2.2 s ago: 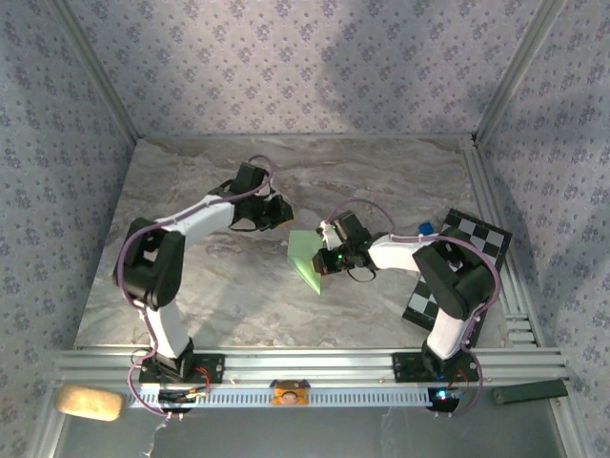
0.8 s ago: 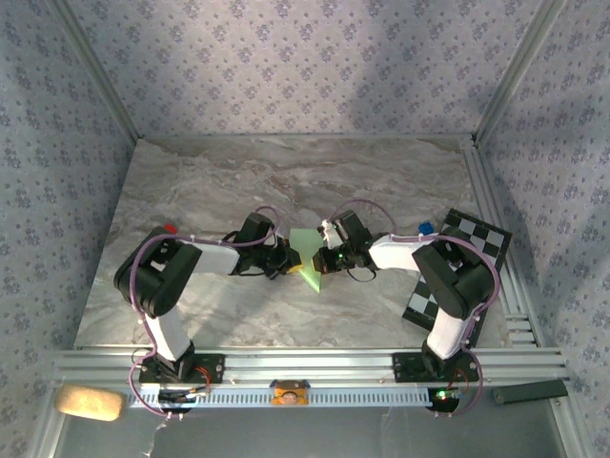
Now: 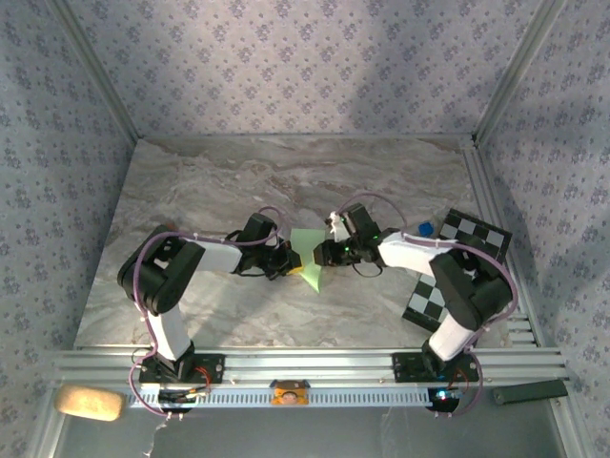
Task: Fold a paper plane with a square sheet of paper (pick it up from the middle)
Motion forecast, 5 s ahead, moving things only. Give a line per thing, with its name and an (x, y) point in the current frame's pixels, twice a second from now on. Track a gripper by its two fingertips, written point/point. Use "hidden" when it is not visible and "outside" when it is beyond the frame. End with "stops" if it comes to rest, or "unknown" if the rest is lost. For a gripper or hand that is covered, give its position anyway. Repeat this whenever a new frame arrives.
robot's left gripper: (302, 267)/(302, 267) (303, 267)/(303, 267) (303, 267)/(303, 267) (302, 267)/(302, 267) (303, 267)/(303, 267) (303, 267)/(303, 267) (301, 267)/(301, 267) (301, 267)/(301, 267) (307, 265)/(307, 265) (304, 272)/(304, 272) (290, 263)/(291, 263)
robot's right gripper: (315, 259)/(323, 258) (305, 275)/(305, 275) (303, 282)/(303, 282) (306, 285)/(306, 285) (311, 291)/(311, 291) (321, 289)/(321, 289) (307, 275)/(307, 275) (313, 281)/(313, 281) stops

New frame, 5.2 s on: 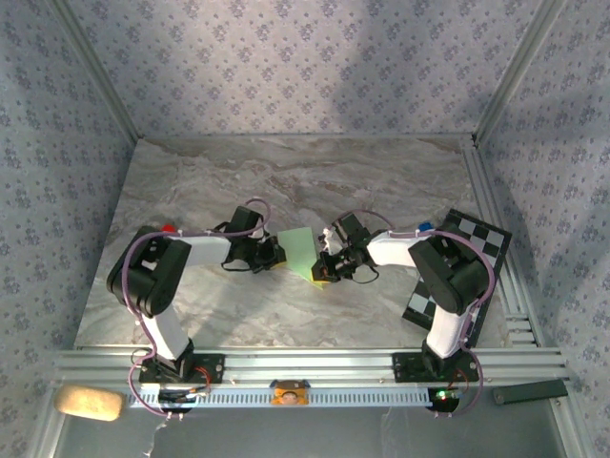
robot's left gripper: (284, 261)/(285, 261) (276, 253)/(277, 252) (294, 264)/(294, 264) (294, 263)/(294, 263) (294, 263)/(294, 263) (295, 262)/(295, 262) (297, 259)/(297, 259) (295, 256)/(297, 256) (298, 262)/(298, 262) (287, 257)/(288, 257) (278, 254)/(279, 254)
robot's right gripper: (313, 280)/(313, 280) (313, 280)/(313, 280) (313, 280)/(313, 280) (298, 269)/(298, 269) (309, 280)/(309, 280) (325, 287)/(325, 287) (316, 270)/(317, 271) (313, 276)/(313, 276) stops

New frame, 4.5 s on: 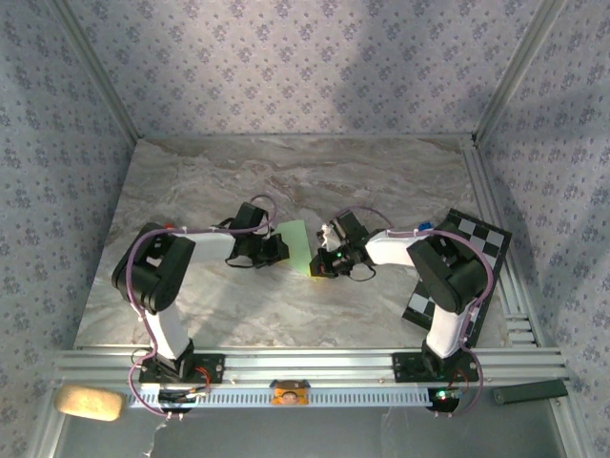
robot's left gripper: (287, 257)/(288, 257) (278, 254)/(279, 254) (274, 252)/(276, 251) (277, 251)/(285, 247) (273, 250)/(284, 245) (269, 248)/(279, 243) (264, 249)/(274, 243) (265, 252)/(275, 246) (268, 249)/(278, 242) (275, 252)/(284, 245) (282, 246)/(286, 243)
robot's right gripper: (310, 275)/(311, 275) (310, 275)/(310, 275) (311, 285)/(311, 285) (314, 264)/(321, 265) (306, 263)/(312, 264) (307, 262)/(313, 263) (308, 264)/(313, 265) (310, 264)/(312, 264) (311, 260)/(311, 260) stops

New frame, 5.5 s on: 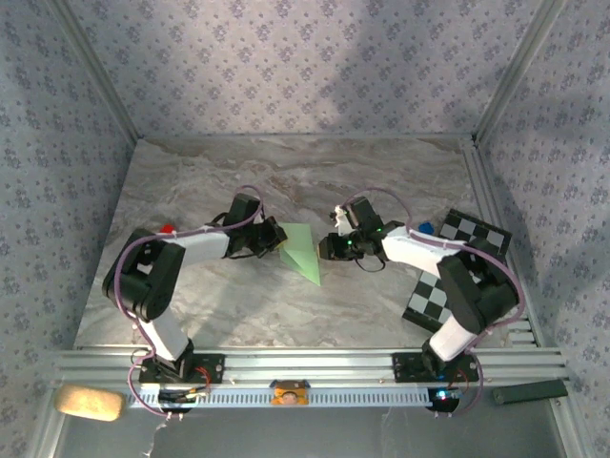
robot's left gripper: (286, 239)/(286, 239) (288, 243)/(291, 240) (291, 240)/(292, 240) (293, 239)/(293, 238) (293, 239)/(293, 238) (292, 238)/(292, 237) (290, 237)/(292, 235) (280, 239)/(287, 230) (282, 238)/(283, 237) (280, 238)/(282, 235) (270, 238)/(277, 231)
robot's right gripper: (320, 253)/(326, 253) (309, 275)/(316, 269) (308, 275)/(315, 268) (311, 272)/(316, 267) (313, 272)/(315, 269) stops

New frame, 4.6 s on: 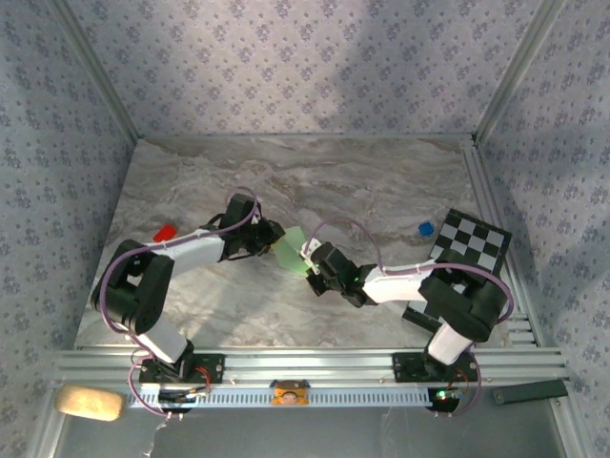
robot's left gripper: (279, 239)/(283, 235) (270, 238)/(276, 231) (274, 236)/(275, 234) (286, 241)/(286, 241) (288, 247)/(288, 247) (284, 250)/(284, 250) (283, 247)/(284, 246) (301, 242)/(301, 242) stops

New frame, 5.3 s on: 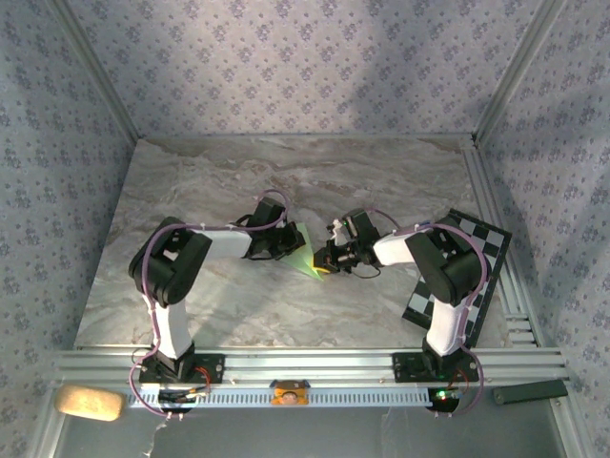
robot's right gripper: (311, 266)/(312, 266) (312, 266)/(312, 266) (311, 266)/(312, 267) (314, 269)/(316, 270) (314, 270)/(316, 271) (317, 274)/(318, 274) (318, 276)/(320, 277) (319, 277)/(321, 277) (322, 279)/(324, 279) (322, 278)/(324, 279) (311, 266)/(311, 266)

